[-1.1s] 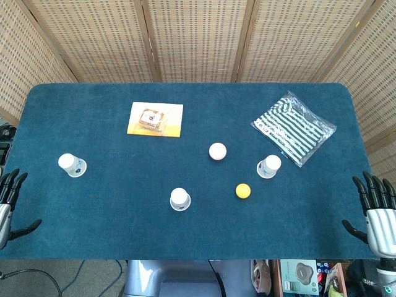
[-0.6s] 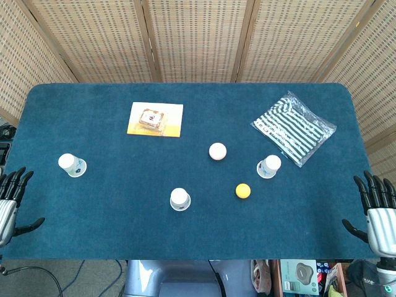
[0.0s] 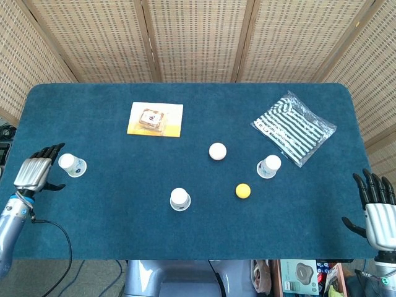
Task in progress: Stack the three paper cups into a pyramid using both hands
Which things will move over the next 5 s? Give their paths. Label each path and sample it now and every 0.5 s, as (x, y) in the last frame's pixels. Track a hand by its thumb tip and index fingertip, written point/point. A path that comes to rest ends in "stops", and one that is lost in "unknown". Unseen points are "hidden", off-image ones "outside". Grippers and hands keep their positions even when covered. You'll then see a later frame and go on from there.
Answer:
white paper cup: (72, 165) (72, 165) (80, 165) (117, 177) (148, 194) (161, 202) stops
left robot hand: (65, 185)/(65, 144) (73, 177)/(72, 153) (82, 173)/(80, 154) (117, 186)/(120, 166) (145, 202)/(152, 182) (157, 210)/(166, 189) (156, 207)/(167, 178) (127, 200)/(134, 157) (76, 194)/(69, 148) (61, 195)/(50, 148) (59, 195)/(48, 148)
right robot hand: (342, 218)/(353, 174) (342, 216)/(352, 172) (343, 215)/(353, 171) (342, 216)/(354, 172) (343, 216)/(355, 171) (344, 216)/(357, 171) (344, 215)/(357, 171) (332, 207)/(340, 163) (302, 191)/(299, 149) (280, 182)/(274, 148) (272, 175)/(268, 150)

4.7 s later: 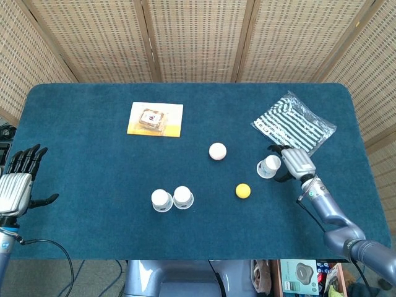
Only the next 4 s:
white paper cup: (269, 166) (268, 165) (259, 164) (218, 180) (185, 193) (172, 195) (171, 193) stops
right robot hand: (275, 179)/(268, 148) (271, 172)/(268, 151) (262, 171)/(259, 150) (223, 187)/(212, 165) (191, 200)/(175, 177) (179, 203)/(161, 179) (178, 204)/(157, 176) (184, 203)/(161, 173) (232, 189)/(213, 154)

